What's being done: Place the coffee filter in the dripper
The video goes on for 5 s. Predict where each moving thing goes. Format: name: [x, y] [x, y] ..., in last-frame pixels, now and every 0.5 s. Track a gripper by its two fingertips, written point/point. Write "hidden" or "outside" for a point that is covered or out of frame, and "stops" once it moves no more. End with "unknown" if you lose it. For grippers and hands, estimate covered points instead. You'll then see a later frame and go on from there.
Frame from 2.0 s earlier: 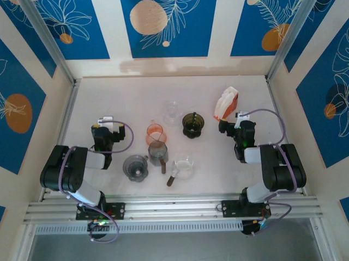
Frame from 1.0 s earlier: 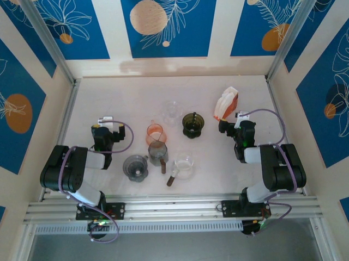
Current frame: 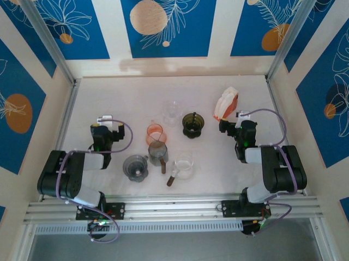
robot's left gripper: [99, 124]/[118, 124] [90, 115]/[110, 110] [89, 121]/[102, 108] [111, 124]/[121, 114] [115, 145]/[126, 134] [117, 148]/[127, 139] [118, 155]/[125, 149] [121, 167]/[128, 164] [125, 167]/[127, 166] stops
robot's right gripper: [224, 119]/[242, 121] [225, 116]/[244, 119] [235, 116]/[249, 129] [193, 129]/[209, 130] [163, 128]/[175, 126] [154, 134]/[165, 131] [155, 143]/[166, 140] [156, 142]/[168, 139] [160, 144]/[171, 140] [167, 150]/[179, 145] [187, 158]/[198, 155]

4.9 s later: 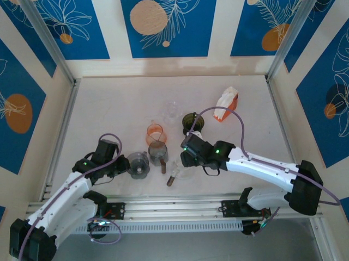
grey transparent coffee dripper: [138, 165] [138, 165] [139, 165] [139, 165] [139, 165] [139, 165] [139, 165] [139, 165] [140, 157] [142, 147] [164, 158]
grey glass server with wooden handle: [158, 154] [158, 154] [158, 154] [158, 154] [158, 154] [158, 154] [163, 158] [168, 165] stops
clear glass jug with wooden handle: [182, 167] [183, 167] [192, 159] [201, 150] stops
robot's left gripper: [127, 166]/[129, 165] [127, 166]/[129, 165] [128, 166]/[129, 166] [128, 166]/[129, 166] [128, 166]/[130, 166] [128, 166]/[130, 165] [128, 166]/[130, 165] [129, 165]/[130, 165] [130, 162]/[131, 162] [131, 147]/[131, 147] [152, 154]/[152, 154]
robot's right gripper: [186, 157]/[198, 154] [192, 157]/[196, 156] [203, 149]/[204, 148] [208, 143]/[213, 142] [176, 143]/[188, 140] [160, 149]/[170, 145] [168, 150]/[170, 149] [175, 159]/[178, 157] [174, 156]/[185, 152] [186, 150]/[198, 147] [196, 152]/[208, 149]

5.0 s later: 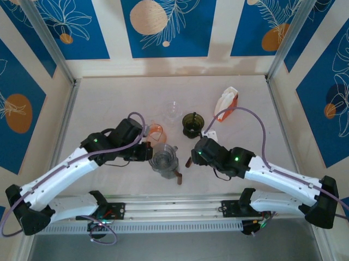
orange and white filter pack: [226, 104] [226, 104] [226, 104] [226, 104] [226, 104] [226, 104] [226, 104] [225, 105] [223, 105] [219, 105] [217, 106]
white paper coffee filter: [227, 102] [227, 102] [227, 102] [227, 102] [227, 102] hidden hidden [226, 102] [224, 103] [220, 103] [218, 104]
robot's left gripper: [151, 154]/[152, 154] [158, 152]/[158, 152] [158, 155]/[159, 155] [148, 153]/[164, 152] [130, 144]/[150, 144] [128, 152]/[147, 151] stops
robot's right gripper: [196, 152]/[208, 149] [202, 154]/[214, 152] [203, 154]/[215, 152] [203, 154]/[216, 152] [211, 125]/[221, 127] [219, 104]/[226, 106] [224, 107]/[231, 109] [227, 110]/[231, 111] [229, 108]/[229, 108] [225, 109]/[225, 109] [223, 110]/[229, 110]

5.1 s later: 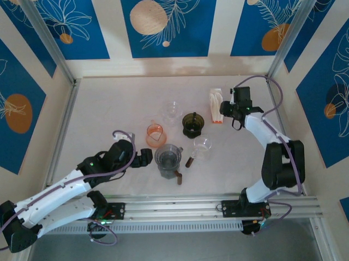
robot's right gripper: [223, 108]/[230, 109] [216, 99]/[221, 100] [218, 99]/[222, 100] [218, 99]/[222, 100] [220, 98]/[220, 98] [218, 97]/[222, 98] [219, 97]/[221, 98] [218, 99]/[220, 99] [221, 97]/[221, 97] [223, 96]/[224, 96] [218, 99]/[223, 100]

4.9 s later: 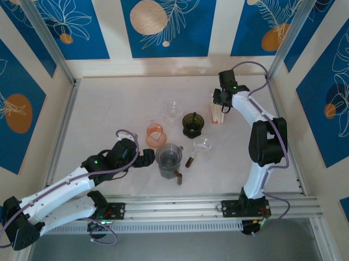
white paper coffee filter: [219, 105] [219, 105] [219, 105] [219, 105] [222, 101] [228, 100] [220, 115] [203, 133] [187, 151] [179, 154] [174, 153]
robot's left gripper: [132, 154]/[151, 153] [133, 155]/[151, 153] [133, 155]/[152, 154] [133, 155]/[152, 153] [134, 155]/[153, 153] [134, 152]/[152, 150] [130, 152]/[148, 150] [125, 154]/[143, 151] [123, 154]/[142, 152] [124, 156]/[141, 153] [124, 157]/[141, 154]
robot's right gripper: [218, 99]/[223, 100] [218, 99]/[223, 100] [218, 100]/[221, 101] [220, 101]/[220, 101] [223, 95]/[224, 95] [232, 88]/[233, 88] [221, 109]/[221, 109] [197, 143]/[197, 143] [185, 146]/[185, 146] [175, 144]/[175, 144] [165, 145]/[166, 145]

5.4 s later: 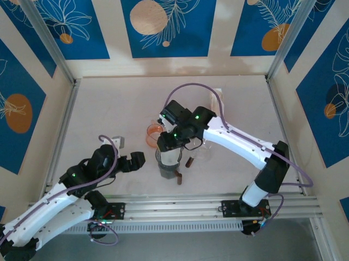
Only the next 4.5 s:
robot's left gripper: [125, 157]/[143, 155] [140, 145]/[151, 145] [152, 145]/[163, 147] [149, 148]/[158, 150] [149, 149]/[157, 150] [149, 149]/[158, 151] [148, 149]/[161, 151] [148, 151]/[157, 152] stops
robot's right gripper: [161, 148]/[168, 146] [181, 145]/[190, 142] [189, 148]/[198, 146] [182, 150]/[191, 148] [175, 150]/[182, 148] [181, 149]/[183, 148] [180, 150]/[182, 149] [180, 150]/[182, 149] [180, 151]/[184, 150] [178, 151]/[188, 148]

